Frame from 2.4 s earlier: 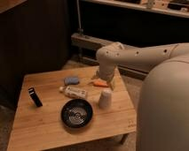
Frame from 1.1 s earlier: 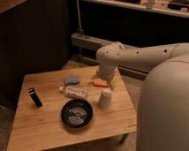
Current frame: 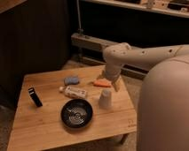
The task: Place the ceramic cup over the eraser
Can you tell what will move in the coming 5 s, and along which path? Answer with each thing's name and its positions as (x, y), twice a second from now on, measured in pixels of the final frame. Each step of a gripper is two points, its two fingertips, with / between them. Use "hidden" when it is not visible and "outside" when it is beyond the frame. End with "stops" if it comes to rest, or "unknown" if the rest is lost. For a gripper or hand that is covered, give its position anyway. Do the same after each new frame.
robot's right gripper: (98, 79)/(116, 89) (102, 80)/(118, 92) (101, 82)/(117, 94) (98, 84)/(115, 95) (97, 88)/(114, 98) (100, 91)/(109, 97) (103, 94)/(104, 94) (98, 92)/(107, 97) (95, 90)/(112, 98) (95, 89)/(112, 97) (93, 91)/(111, 98)

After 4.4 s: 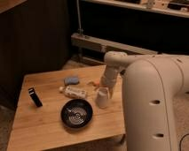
robot's right gripper: (95, 90)/(112, 97) (94, 90)/(112, 97) (93, 94)/(108, 100) (99, 96)/(104, 98) (100, 96)/(105, 98) (95, 94)/(110, 100) (93, 93)/(112, 100) (94, 93)/(113, 100) (96, 92)/(114, 99) (96, 89)/(113, 97) (99, 91)/(108, 95)

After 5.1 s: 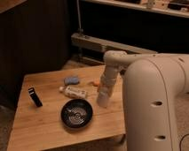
white cup: (103, 97) (102, 97) (101, 95) (94, 86) (88, 77) (85, 76) (84, 77) (66, 80) (47, 78) (35, 77) (31, 80)
robot's right gripper: (99, 92)/(107, 95) (102, 93)/(103, 93) (103, 91)/(104, 92) (101, 82)/(102, 83) (90, 74)/(92, 75) (86, 74)/(88, 74) (86, 74)/(87, 74) (69, 76)/(71, 76) (46, 75)/(48, 74) (36, 71)/(38, 70) (34, 73)/(36, 72)

